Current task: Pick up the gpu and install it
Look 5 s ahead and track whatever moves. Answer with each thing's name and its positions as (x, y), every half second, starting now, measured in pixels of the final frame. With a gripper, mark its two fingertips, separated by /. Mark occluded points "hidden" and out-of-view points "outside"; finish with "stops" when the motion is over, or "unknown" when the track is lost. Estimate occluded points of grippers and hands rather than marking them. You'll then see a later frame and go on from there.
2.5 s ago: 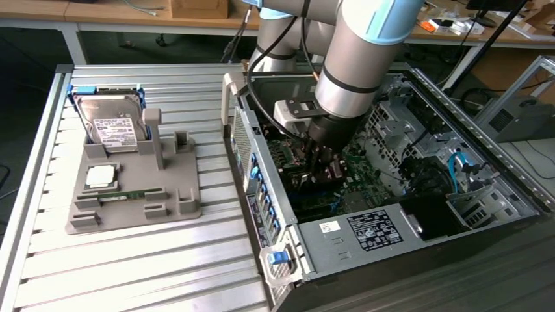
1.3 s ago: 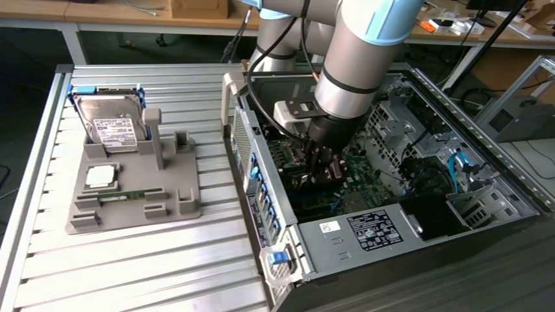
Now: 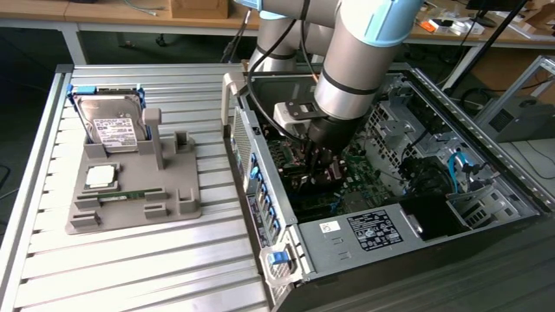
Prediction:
gripper: (304, 178)/(307, 186) (303, 175)/(309, 189) (302, 173)/(309, 190) (304, 168)/(312, 185) (305, 163)/(312, 179) (308, 167)/(310, 171) (311, 168)/(311, 169) (322, 167)/(322, 168) (332, 166)/(332, 166) (340, 165)/(340, 165) (346, 164)/(346, 164)

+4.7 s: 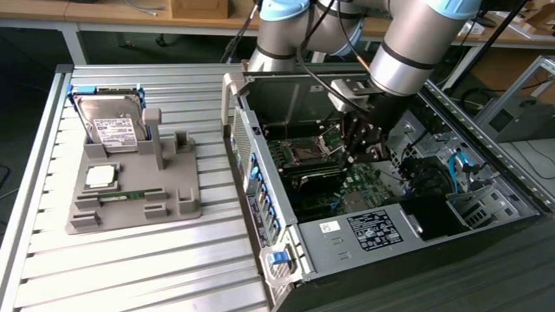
gripper: (343, 164)/(343, 165) (346, 164)/(346, 164) (346, 164)/(346, 164) (346, 164)/(346, 164) (335, 166)/(335, 166) (322, 167)/(323, 167) (314, 168)/(314, 168) (307, 169)/(307, 170) (302, 171)/(302, 171) (297, 172)/(298, 173) (295, 173)/(295, 174)

